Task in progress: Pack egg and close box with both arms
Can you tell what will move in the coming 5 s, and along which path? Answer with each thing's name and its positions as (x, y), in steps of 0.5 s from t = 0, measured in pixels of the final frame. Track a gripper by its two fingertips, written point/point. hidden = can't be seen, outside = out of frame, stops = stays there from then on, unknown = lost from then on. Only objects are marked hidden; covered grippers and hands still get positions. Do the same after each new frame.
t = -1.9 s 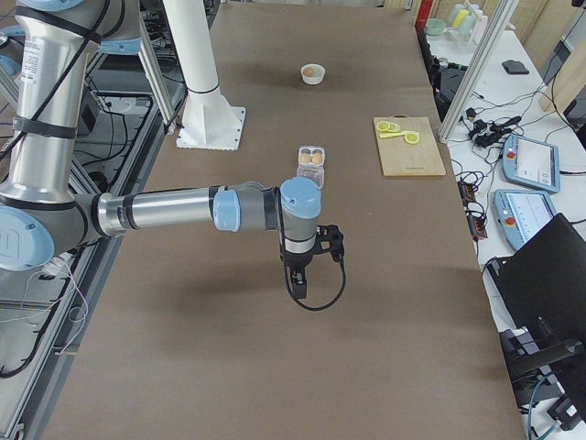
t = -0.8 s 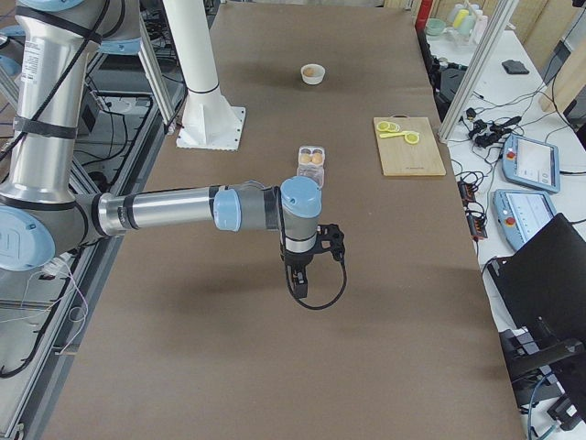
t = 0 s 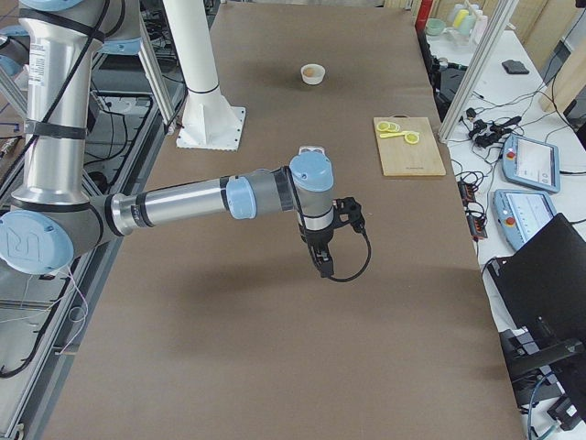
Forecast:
robot's left gripper: outside outside outside outside (330, 13)/(330, 16) (317, 34)/(319, 39) (310, 47)/(313, 54) (311, 50)/(314, 57) (314, 55)/(317, 62) (313, 61)/(316, 68) (310, 65)/(314, 72)
robot's right gripper: (315, 247)/(325, 275) (314, 238)/(323, 267) (317, 230)/(327, 259) (323, 211)/(327, 239) (327, 198)/(328, 224) stops

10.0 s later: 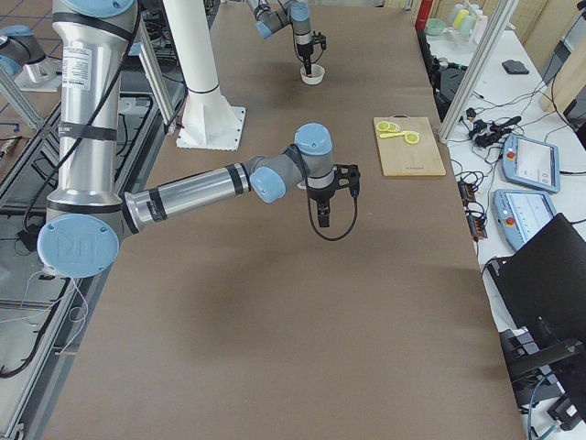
brown egg: (309, 71) (311, 71) (312, 71) (314, 76) (316, 84) (318, 92) hidden hidden hidden hidden hidden
robot's left gripper: (306, 74)/(307, 79) (306, 74)/(307, 79) (307, 72)/(307, 76) (315, 62)/(314, 66) (326, 67)/(324, 70) (326, 87)/(322, 88) (325, 107)/(318, 108) (318, 125)/(309, 126) (314, 137)/(304, 138) (314, 139)/(304, 141) (314, 141)/(305, 143)
robot's right gripper: (325, 201)/(326, 226) (325, 200)/(326, 225) (325, 200)/(326, 225) (325, 198)/(327, 223) (325, 198)/(327, 222) (325, 198)/(326, 222) (324, 200)/(323, 225) (319, 198)/(314, 223) (319, 195)/(313, 218) (325, 186)/(320, 206) (325, 184)/(319, 204)

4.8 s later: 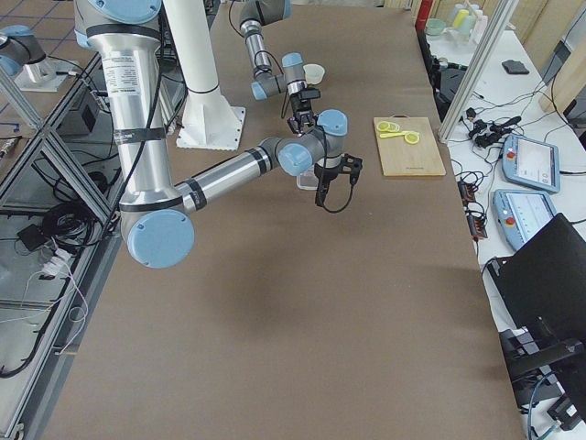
robot's left gripper: (314, 140)/(304, 142) (316, 142)/(306, 144) (315, 144)/(306, 146) (312, 146)/(302, 148) (310, 147)/(300, 149) (311, 145)/(298, 148) (319, 140)/(300, 143) (326, 135)/(310, 138) (318, 133)/(315, 134) (312, 136)/(312, 136) (306, 142)/(306, 142)
robot's right gripper: (325, 185)/(320, 205) (324, 182)/(319, 202) (324, 181)/(319, 201) (323, 181)/(318, 200) (323, 181)/(318, 200) (323, 180)/(319, 199) (324, 178)/(320, 198) (325, 175)/(321, 195) (326, 173)/(322, 193) (330, 171)/(325, 192) (330, 176)/(324, 198)

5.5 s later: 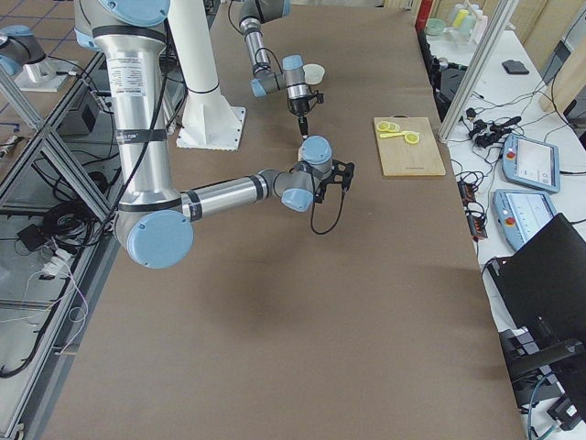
robot's right gripper: (325, 176)/(319, 199) (321, 178)/(314, 200) (318, 176)/(312, 196) (315, 180)/(312, 194) (313, 181)/(310, 192) (311, 182)/(309, 192) (310, 187)/(309, 193) stops

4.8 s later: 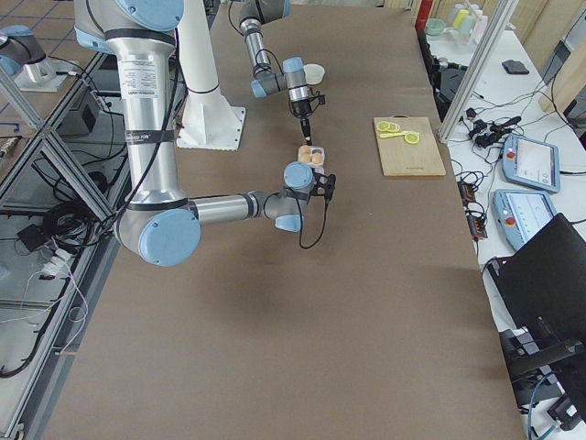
clear plastic egg box: (310, 167) (310, 167) (312, 166) (312, 164) (312, 162) (312, 160) (312, 158) (312, 157) (312, 156) stops
robot's right gripper: (310, 187)/(309, 192) (309, 187)/(309, 190) (309, 187)/(309, 187) (309, 182)/(309, 182) (308, 175)/(308, 175) (309, 168)/(309, 168) (310, 162)/(310, 163) (309, 152)/(309, 153) (312, 144)/(312, 145) (314, 135)/(314, 136) (313, 129)/(312, 130)

